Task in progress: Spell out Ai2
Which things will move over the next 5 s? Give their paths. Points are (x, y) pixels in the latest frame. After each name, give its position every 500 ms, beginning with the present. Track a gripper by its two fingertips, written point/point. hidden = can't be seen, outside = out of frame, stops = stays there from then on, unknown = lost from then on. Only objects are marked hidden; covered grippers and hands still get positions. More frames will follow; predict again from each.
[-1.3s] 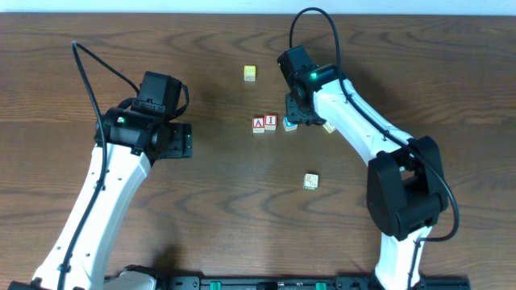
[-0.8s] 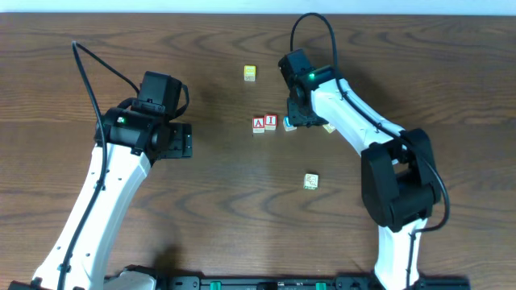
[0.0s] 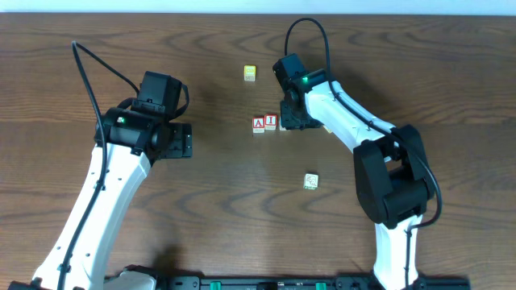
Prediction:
right gripper: (292, 124)/(297, 122) (290, 124)/(295, 122) (289, 124)/(294, 122) (310, 121)/(329, 119) (339, 116)/(377, 114) (351, 138)/(397, 131) (355, 155)/(402, 146) (357, 158)/(404, 152) (360, 160)/(406, 157) stops

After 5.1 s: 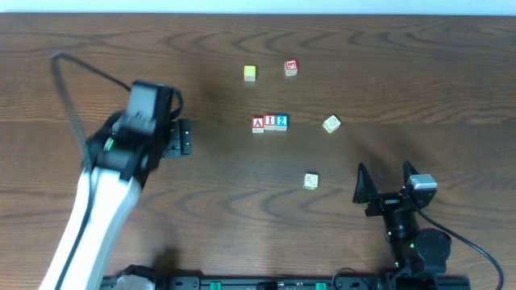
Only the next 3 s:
left gripper: (131, 141)/(179, 141) (117, 146)/(166, 139) (117, 166)/(163, 158) (109, 162)/(153, 152) (109, 167)/(154, 157) stops

